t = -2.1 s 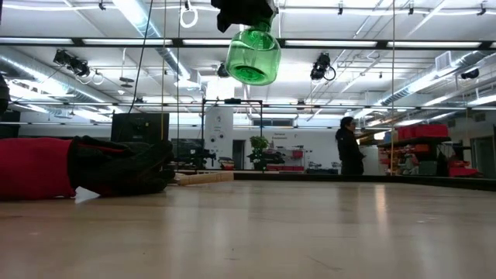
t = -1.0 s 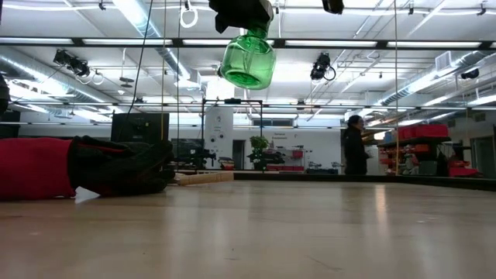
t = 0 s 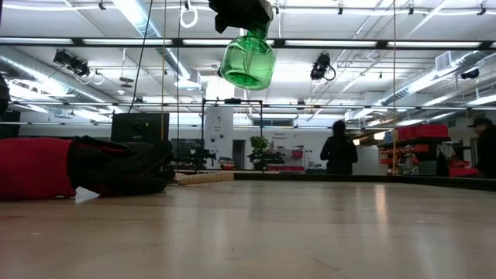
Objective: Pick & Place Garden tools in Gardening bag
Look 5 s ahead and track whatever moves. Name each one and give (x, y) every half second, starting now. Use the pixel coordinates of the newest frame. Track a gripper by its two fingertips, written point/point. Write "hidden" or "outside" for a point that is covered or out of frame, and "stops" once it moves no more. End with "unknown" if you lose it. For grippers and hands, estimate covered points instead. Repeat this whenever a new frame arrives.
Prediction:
green spray bottle: (251, 49) (250, 50) (245, 56) (239, 63) (236, 64) (235, 65) (234, 65) (233, 66) (240, 71) (291, 111) (342, 150)
robot's left gripper: (264, 30)/(267, 22) (264, 31)/(267, 23) (259, 37)/(263, 31) (253, 43)/(257, 39) (250, 45)/(255, 42) stops
robot's right gripper: outside outside outside/(281, 17) (267, 8)/(279, 25) (255, 16)/(267, 32) (249, 23)/(261, 38) (250, 24)/(259, 35) (250, 24)/(257, 33) (250, 23)/(256, 32) stops

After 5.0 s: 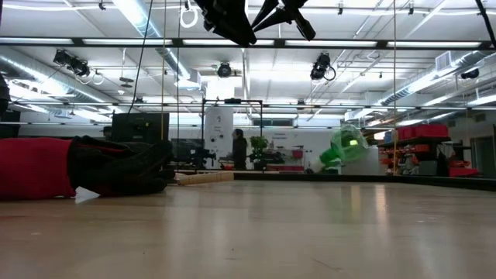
green spray bottle: (342, 150) (365, 164) stops
robot's left gripper: (248, 46)/(255, 42) (245, 40)/(251, 36) (225, 2)/outside outside outside outside outside outside outside stops
robot's right gripper: (252, 26)/(254, 29) (256, 28)/(258, 30) (277, 16)/(279, 18) (293, 19)/(297, 24) (311, 38)/(321, 49) (326, 57)/(334, 64) (330, 88)/(335, 91) (338, 120)/(340, 120) (342, 138)/(343, 137) (348, 146)/(348, 144) (353, 136)/(353, 134)

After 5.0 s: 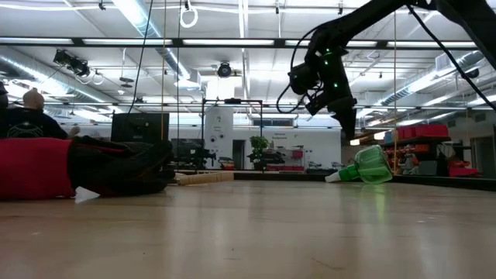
green spray bottle: (363, 167) (363, 167) (363, 167) (363, 167) (367, 167) (368, 167) (369, 167) (370, 167) (370, 166) (357, 149) (343, 113)
robot's right gripper: (353, 136)/(353, 134) (334, 128)/(334, 125) (344, 152)/(344, 146) (353, 155)/(352, 149) (362, 165)/(359, 158) (358, 167)/(356, 160) (364, 173)/(361, 166) (366, 174)/(363, 167) (366, 172)/(364, 167) (353, 156)/(352, 151) (329, 115)/(332, 112)

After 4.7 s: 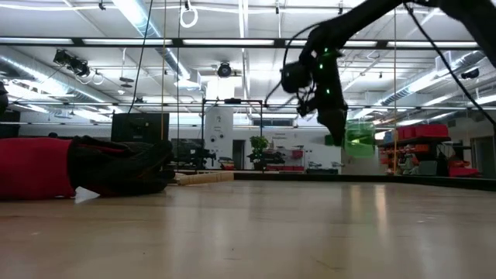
green spray bottle: (349, 139) (339, 96) (337, 55) (349, 17) hidden hidden hidden hidden hidden hidden hidden
robot's right gripper: (340, 142)/(341, 138) (325, 95)/(329, 93) (318, 48)/(323, 50) (329, 6)/(334, 13) outside outside outside outside outside outside outside

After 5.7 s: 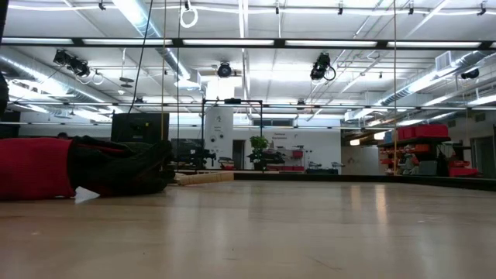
green spray bottle: hidden hidden hidden hidden hidden (302, 0) (293, 11) (293, 25) (296, 40) (294, 42) (291, 43)
robot's left gripper: outside outside outside outside outside outside outside (315, 13)/(321, 4) (315, 13)/(320, 4) (314, 15)/(320, 6) (311, 19)/(317, 11)
robot's right gripper: outside outside outside outside outside outside outside outside outside/(320, 5) outside/(311, 13) outside/(307, 12)

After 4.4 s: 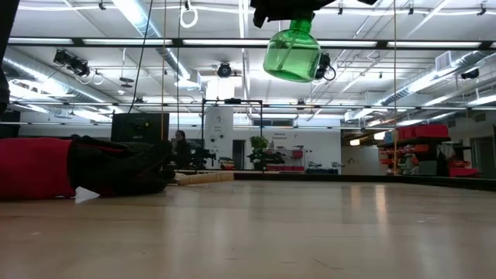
green spray bottle: (295, 41) (291, 43) (288, 43) (287, 43) (286, 42) (291, 44) (310, 46) (342, 33) (378, 18) (429, 2) (492, 0)
robot's left gripper: (314, 15)/(320, 6) (312, 19)/(318, 10) (312, 18)/(318, 10) (311, 18)/(318, 9) (310, 19)/(319, 8) (305, 22)/(316, 10) (296, 14)/(306, 3) outside outside outside outside
robot's right gripper: outside/(313, 10) outside/(307, 12) (298, 1)/(306, 10) (300, 3)/(304, 8) (300, 3)/(304, 8) (303, 5)/(306, 9) (319, 11)/(323, 15) (346, 2)/(349, 6) outside outside outside

